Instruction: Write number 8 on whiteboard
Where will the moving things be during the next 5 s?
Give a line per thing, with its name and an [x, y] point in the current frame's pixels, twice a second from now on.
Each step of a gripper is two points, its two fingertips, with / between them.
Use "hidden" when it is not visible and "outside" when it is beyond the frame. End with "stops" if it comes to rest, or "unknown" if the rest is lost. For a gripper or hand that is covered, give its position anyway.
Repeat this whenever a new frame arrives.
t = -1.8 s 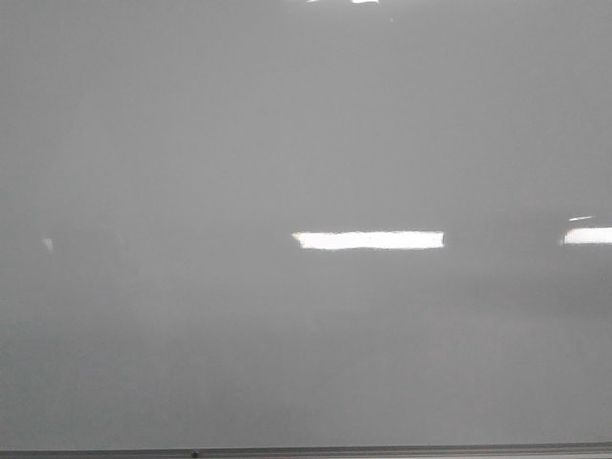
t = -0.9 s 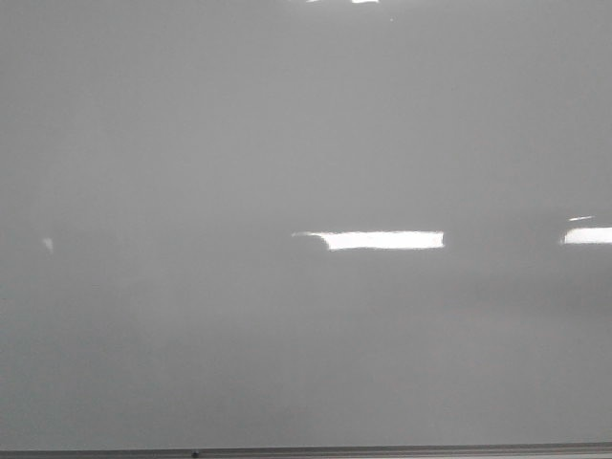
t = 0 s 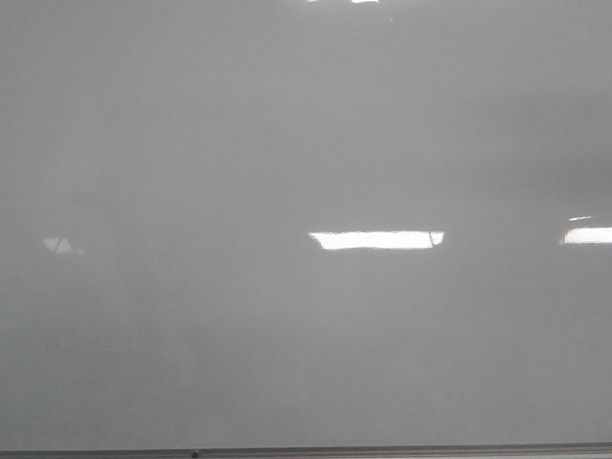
whiteboard marker with red attachment: hidden hidden hidden hidden hidden hidden hidden hidden [8, 34] [147, 64] [277, 92]
robot's left gripper: outside outside outside outside outside outside outside outside outside [101, 117]/[103, 123] [210, 158]/[208, 168]
robot's right gripper: outside outside outside outside outside outside outside outside outside outside [531, 84]/[519, 67]

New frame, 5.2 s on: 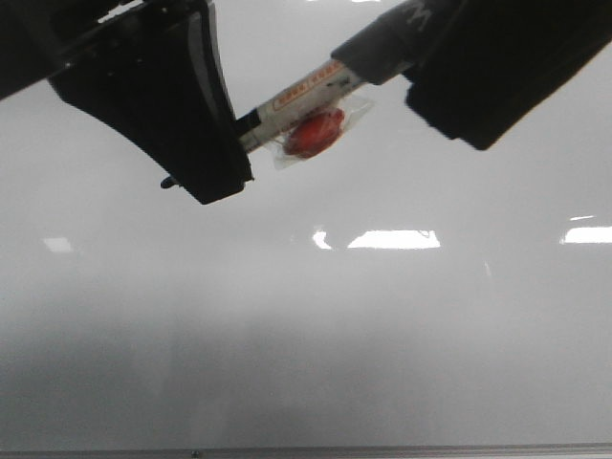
whiteboard marker with red attachment: [306, 99] [308, 98] [388, 69] [507, 26] [487, 17] [431, 42] [421, 53] [423, 58] [424, 48] [443, 39] [479, 60]
robot's left gripper: [226, 158]/[224, 169] [232, 154]/[230, 165] [234, 146]/[229, 170] [59, 12]/[71, 36] outside/[26, 17] [0, 0]/[27, 16] outside/[30, 13] outside/[30, 13] outside/[32, 13] [191, 32]/[192, 55] [389, 90]/[408, 130]
robot's right gripper: [435, 91]/[433, 71] [351, 88]/[359, 76] [349, 81]/[354, 74] outside outside [454, 19]/[473, 19] [458, 107]/[477, 104] [431, 98]/[449, 96] [420, 51]/[438, 48] [540, 31]/[537, 23] [551, 42]/[544, 32]

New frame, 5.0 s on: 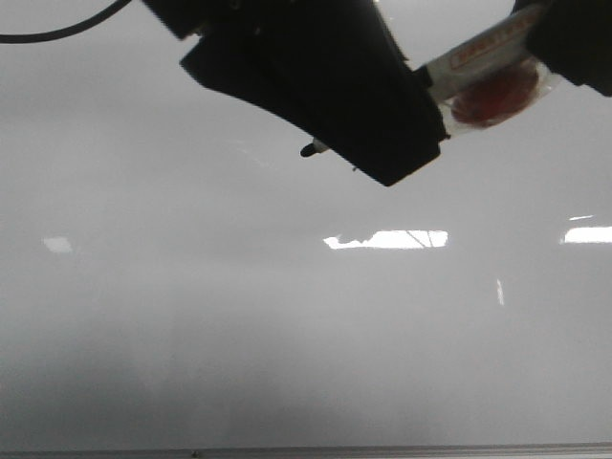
whiteboard marker with red attachment: [480, 60] [479, 62] [355, 54] hidden hidden hidden hidden hidden hidden hidden hidden
robot's left gripper: [390, 89]/[409, 129] [411, 102]/[418, 117] [284, 76]/[290, 84] outside outside outside outside outside outside outside outside
robot's right gripper: [551, 42]/[544, 32] [555, 45]/[547, 36] outside outside outside outside outside outside stops

